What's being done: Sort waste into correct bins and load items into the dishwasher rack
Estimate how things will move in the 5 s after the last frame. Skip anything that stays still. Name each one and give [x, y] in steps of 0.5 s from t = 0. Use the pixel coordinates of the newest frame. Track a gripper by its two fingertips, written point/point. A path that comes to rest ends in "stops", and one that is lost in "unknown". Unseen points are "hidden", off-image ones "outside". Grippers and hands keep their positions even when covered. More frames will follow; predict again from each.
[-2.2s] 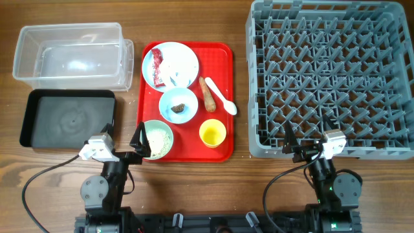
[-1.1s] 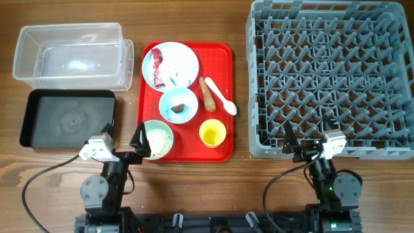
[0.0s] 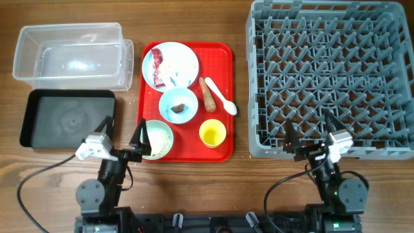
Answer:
red wrapper: [158, 67] [158, 67] [158, 67] [158, 67] [158, 67] [159, 68] [155, 65] [109, 39] [92, 58] [93, 63] [93, 63]
crumpled white napkin: [177, 71] [177, 71] [177, 71] [177, 71] [177, 71] [176, 71] [165, 63] [123, 36] [101, 52] [102, 58] [102, 58]
robot's left gripper: [110, 116]/[142, 118] [109, 65]/[141, 64] [143, 45]/[173, 40] [150, 51]/[178, 46] [155, 64]/[181, 60] [162, 67]/[179, 66] [169, 67]/[169, 67] [101, 30]/[101, 30] [77, 56]/[93, 34] [102, 59]/[126, 42] [180, 93]/[202, 92]
robot's right gripper: [288, 118]/[324, 110] [293, 87]/[331, 78] [289, 83]/[324, 81] [284, 75]/[317, 74] [284, 74]/[317, 74] [280, 76]/[312, 77] stops

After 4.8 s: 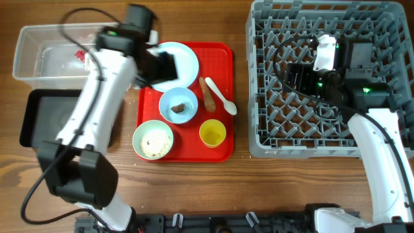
light blue bowl: [179, 106] [179, 106] [179, 106] [178, 105] [174, 101] [148, 97] [92, 100] [70, 97] [97, 83] [161, 87] [179, 106]
brown food scrap: [178, 108] hidden hidden hidden hidden hidden hidden [76, 118] [74, 124] hidden [73, 127]
robot's left gripper: [154, 82]/[177, 76] [190, 99]/[208, 99] [191, 102]/[205, 103] [196, 105]/[199, 105] [195, 105]/[195, 105] [158, 84]/[158, 84] [87, 87]/[87, 87] [60, 86]/[59, 86] [62, 78]/[62, 78] [177, 84]/[177, 84] [194, 106]/[200, 109]

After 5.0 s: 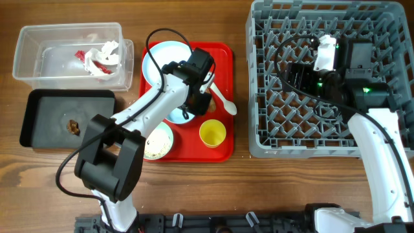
pale green bowl: [153, 140] [153, 140] [154, 140] [154, 140] [151, 142] [123, 118] [91, 104] [91, 104] [91, 103] [85, 94] [79, 86]
white rice: [155, 143] [155, 143] [155, 143] [155, 143] [153, 146] [125, 122] [89, 110] [90, 117] [92, 127] stops
robot's left gripper: [194, 106]/[200, 109] [177, 113]/[191, 113] [168, 130]/[180, 128] [176, 138]/[177, 138] [172, 142]/[172, 142] [141, 109]/[141, 109] [98, 92]/[98, 92] [102, 91]/[102, 91] [85, 92]/[85, 92] [75, 82]/[75, 82] [65, 79]/[65, 79]

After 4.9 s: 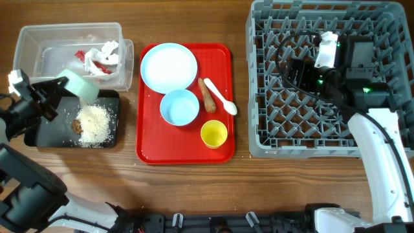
pale green bowl: [79, 86] [77, 88] [91, 96] [121, 112] [146, 130] [155, 138] [158, 140] stops
yellow cup: [214, 134] [214, 134] [214, 134] [214, 134] [214, 134] [214, 134] [214, 134] [214, 134] [214, 134] [215, 130] [210, 85]
robot's left gripper: [67, 79]/[67, 79] [60, 80]/[60, 80] [63, 82]/[63, 82] [119, 85]/[119, 85] [164, 125]/[164, 125] [172, 137]/[178, 136] [177, 118]/[194, 116] [200, 124]/[216, 128] [203, 127]/[211, 129] [206, 131]/[206, 131] [206, 82]/[206, 81]
robot's right gripper: [281, 68]/[312, 71] [281, 68]/[312, 71] [281, 68]/[312, 71] [281, 68]/[312, 71] [281, 68]/[312, 71] [281, 68]/[312, 71] [281, 68]/[312, 71] [281, 68]/[312, 72] [281, 68]/[312, 72] [279, 70]/[309, 74] [259, 54]/[281, 51]

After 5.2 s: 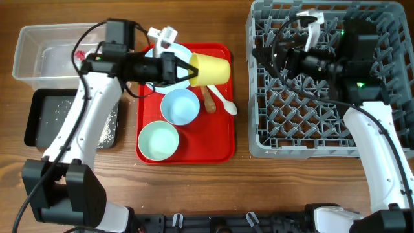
yellow cup: [209, 70] [205, 67] [207, 69] [208, 70] [217, 64] [241, 65] [271, 89] [280, 115] [275, 128] [273, 132] [272, 135]
robot's left gripper: [198, 72]/[198, 72] [195, 70]/[195, 70] [200, 73]/[200, 73] [200, 73]/[200, 73] [200, 73]/[200, 72] [196, 75]/[200, 72] [157, 82]/[172, 78] [153, 81]/[168, 77] [151, 81]/[167, 77] [151, 81]/[168, 77] [125, 79]/[146, 68]
robot's right gripper: [252, 52]/[269, 41] [220, 79]/[219, 54] [210, 78]/[209, 59] [210, 81]/[209, 59] [211, 78]/[210, 60] [245, 59]/[256, 56] [268, 85]/[287, 87] [272, 116]/[293, 117] [269, 122]/[290, 123] [264, 104]/[289, 107] [193, 86]/[212, 87]

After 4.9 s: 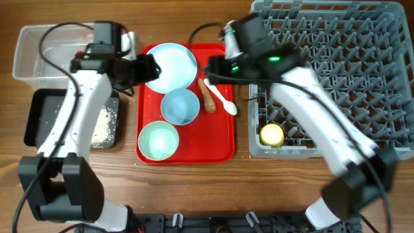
light blue bowl: [180, 107] [178, 107] [176, 106] [180, 103] hidden [291, 46] [283, 55] hidden hidden [270, 65] [270, 65]
pale green bowl: [158, 140] [158, 140] [158, 140] [158, 140] [158, 140] [158, 140] [158, 140] [158, 140] [160, 140] [161, 139] [167, 123]
robot's left gripper: [140, 77]/[160, 70] [115, 85]/[140, 70] stops
robot's right gripper: [204, 73]/[225, 72] [189, 105]/[198, 106] [191, 110]/[198, 111] [204, 97]/[204, 97] [314, 18]/[315, 18] [300, 33]/[301, 33] [285, 46]/[292, 39] [256, 54]/[276, 33] [180, 80]/[206, 76] [175, 130]/[182, 130] [183, 127]/[183, 127]

